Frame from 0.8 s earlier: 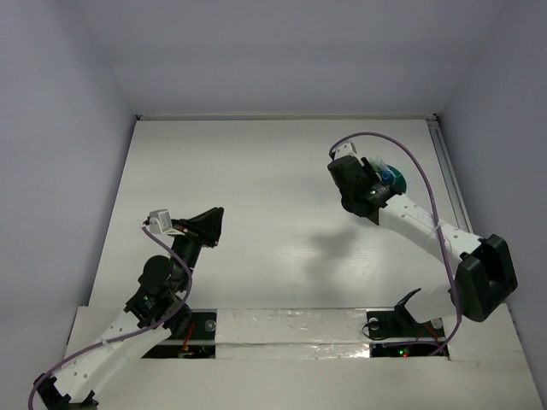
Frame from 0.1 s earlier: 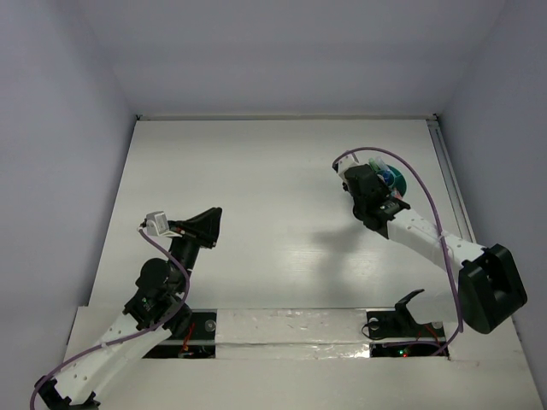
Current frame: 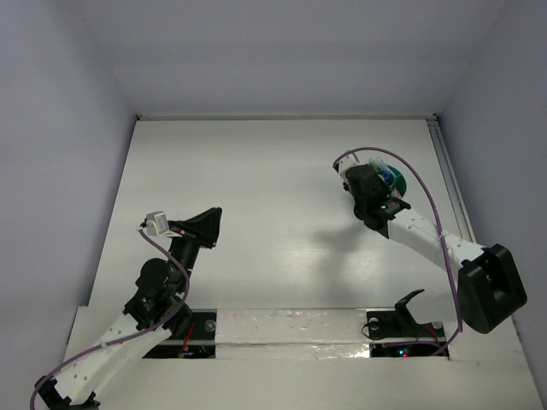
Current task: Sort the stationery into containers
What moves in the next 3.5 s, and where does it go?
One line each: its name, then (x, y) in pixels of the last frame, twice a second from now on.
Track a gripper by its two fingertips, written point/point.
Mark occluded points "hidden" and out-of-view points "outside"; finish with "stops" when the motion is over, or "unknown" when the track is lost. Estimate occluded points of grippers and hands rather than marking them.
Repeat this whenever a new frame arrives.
robot's left gripper: (214, 207)/(218, 207) (214, 208)/(218, 208) (213, 208)/(217, 208) (213, 208)/(217, 208) (214, 208)/(218, 208) (215, 208)/(219, 208) (217, 208)/(221, 208) (217, 210)/(240, 209)
robot's right gripper: (374, 187)/(382, 181) (373, 188)/(381, 182) (373, 193)/(382, 187) (370, 198)/(387, 187) (375, 182)/(375, 182) (386, 189)/(386, 189) (388, 187)/(388, 187) (377, 161)/(404, 160)

